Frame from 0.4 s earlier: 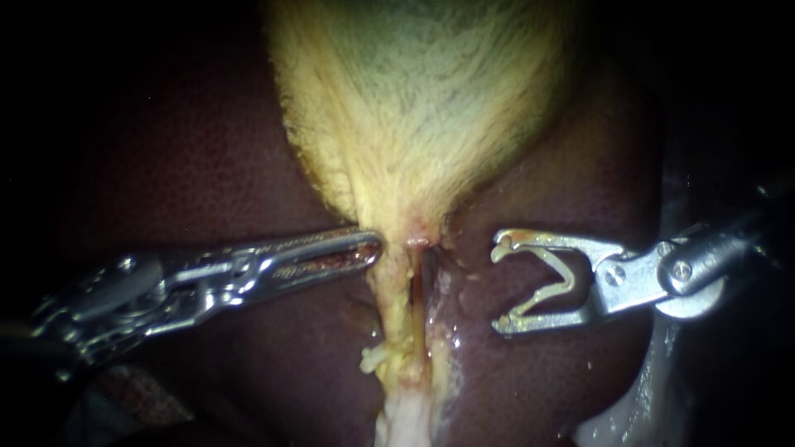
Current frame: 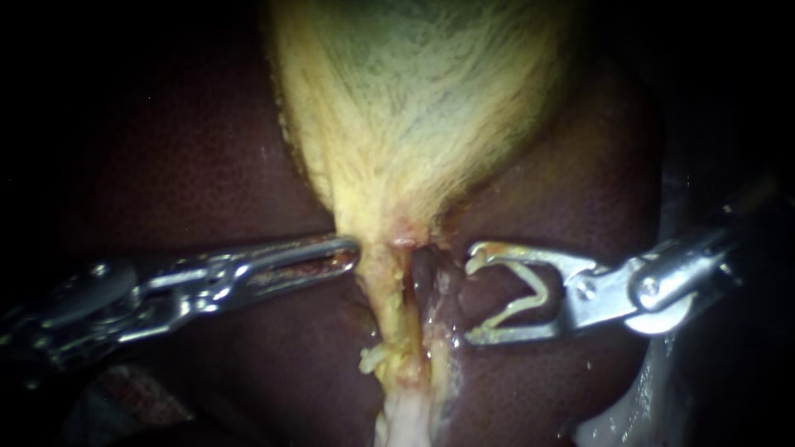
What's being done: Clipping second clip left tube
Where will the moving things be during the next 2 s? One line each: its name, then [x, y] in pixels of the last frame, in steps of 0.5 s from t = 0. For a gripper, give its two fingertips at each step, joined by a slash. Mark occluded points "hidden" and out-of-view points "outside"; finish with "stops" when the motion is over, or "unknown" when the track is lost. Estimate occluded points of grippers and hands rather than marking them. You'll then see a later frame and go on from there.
white surgical clip: [508, 293] [410, 340] [413, 327] [383, 338] [379, 341]
left gripper: [359, 252]/[356, 258] [318, 256]/[316, 262] [317, 256]/[315, 262] [325, 256]/[323, 262] [330, 258]/[328, 264]
right gripper: [470, 250]/[467, 338] [376, 304]/[375, 386] [388, 291]/[380, 366] [374, 308]/[348, 370] [369, 328]/[347, 348]

